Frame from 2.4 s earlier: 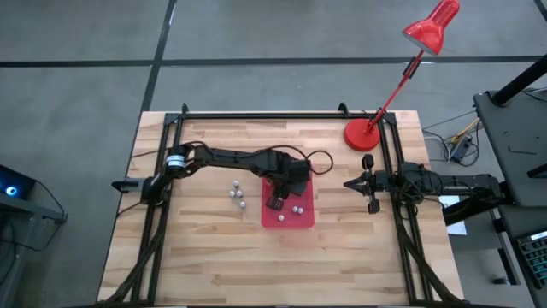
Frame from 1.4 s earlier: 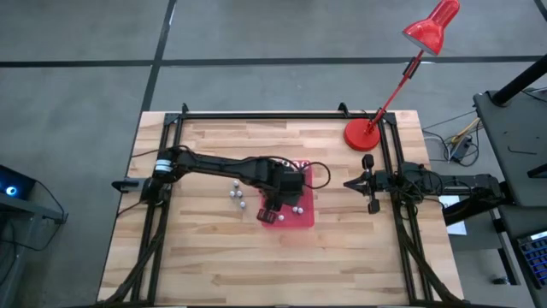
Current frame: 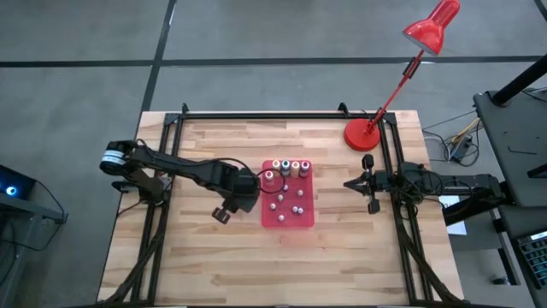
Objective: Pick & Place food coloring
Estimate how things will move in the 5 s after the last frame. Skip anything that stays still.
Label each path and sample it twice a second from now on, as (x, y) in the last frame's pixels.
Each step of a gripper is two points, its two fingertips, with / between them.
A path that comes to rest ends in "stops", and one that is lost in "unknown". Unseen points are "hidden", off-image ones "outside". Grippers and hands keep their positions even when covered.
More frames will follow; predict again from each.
robot's left gripper: (247, 202)/(243, 206) (247, 201)/(243, 205) (247, 202)/(244, 206) (247, 201)/(244, 205) (247, 203)/(244, 207) (249, 204)/(246, 208) (249, 204)/(246, 208) (247, 205)/(245, 206) (256, 197)/(254, 199) (272, 195)/(270, 197) (281, 196)/(280, 198)

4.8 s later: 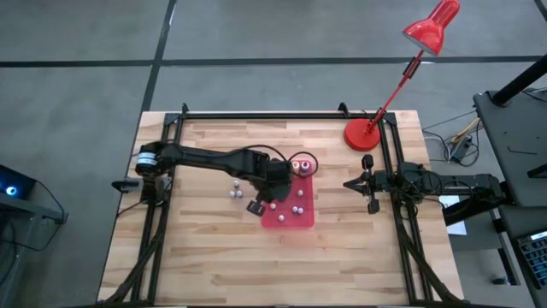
robot's left gripper: (278, 196)/(277, 197) (288, 195)/(287, 197) (291, 197)/(290, 199) (294, 193)/(293, 195) (292, 189)/(292, 190) (294, 188)/(293, 190) (295, 190)/(294, 192) (297, 192)/(296, 194) (295, 195)/(294, 196) (294, 189)/(293, 191) (298, 183)/(297, 185)

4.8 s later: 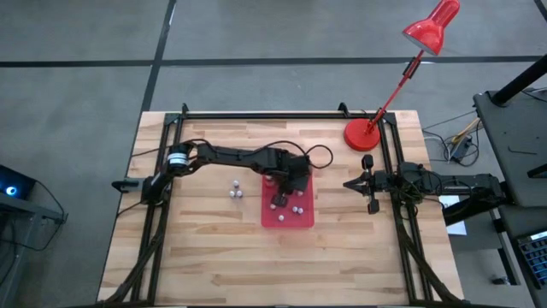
robot's left gripper: (296, 187)/(296, 189) (297, 180)/(297, 182) (298, 175)/(297, 176) (298, 176)/(297, 178) (300, 193)/(299, 195) (292, 201)/(291, 203) (290, 209)/(289, 211) stops

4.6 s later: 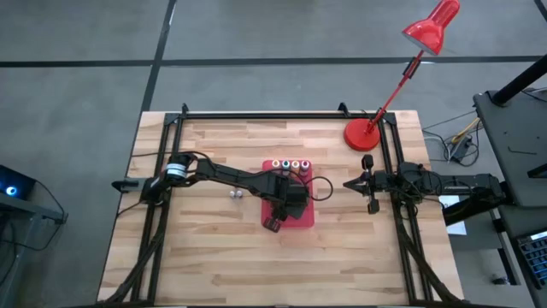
robot's left gripper: (292, 212)/(289, 215) (296, 208)/(294, 212) (299, 202)/(297, 206) (288, 196)/(286, 201) (264, 189)/(262, 196) (246, 172)/(246, 183) (238, 168)/(238, 178) (238, 174)/(238, 184) (240, 178)/(239, 187) stops

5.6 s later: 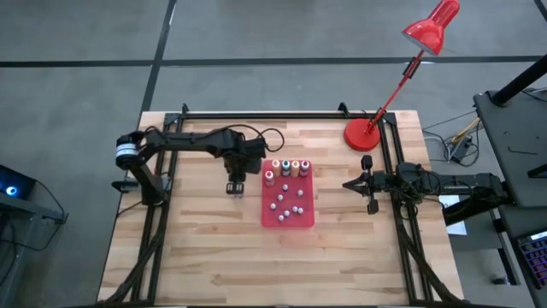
robot's left gripper: (244, 177)/(244, 179) (258, 187)/(258, 189) (273, 192)/(271, 194) (278, 195)/(276, 196) (277, 193)/(275, 193) (276, 190)/(273, 191) (276, 193)/(273, 193) (275, 197)/(273, 198) (279, 197)/(275, 198) stops

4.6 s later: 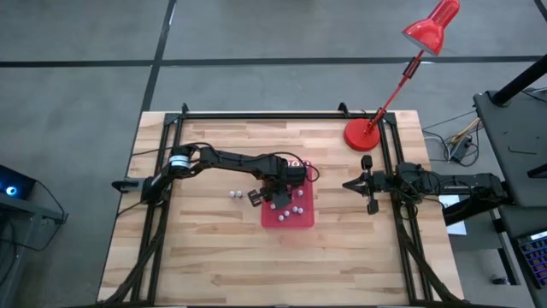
robot's left gripper: (280, 196)/(276, 198) (281, 196)/(277, 198) (281, 196)/(277, 198) (283, 193)/(275, 197) (281, 190)/(273, 194) (281, 190)/(273, 195) (277, 186)/(273, 194) (258, 186)/(255, 195) (232, 189)/(229, 197) (237, 189)/(235, 198) (238, 188)/(236, 196)

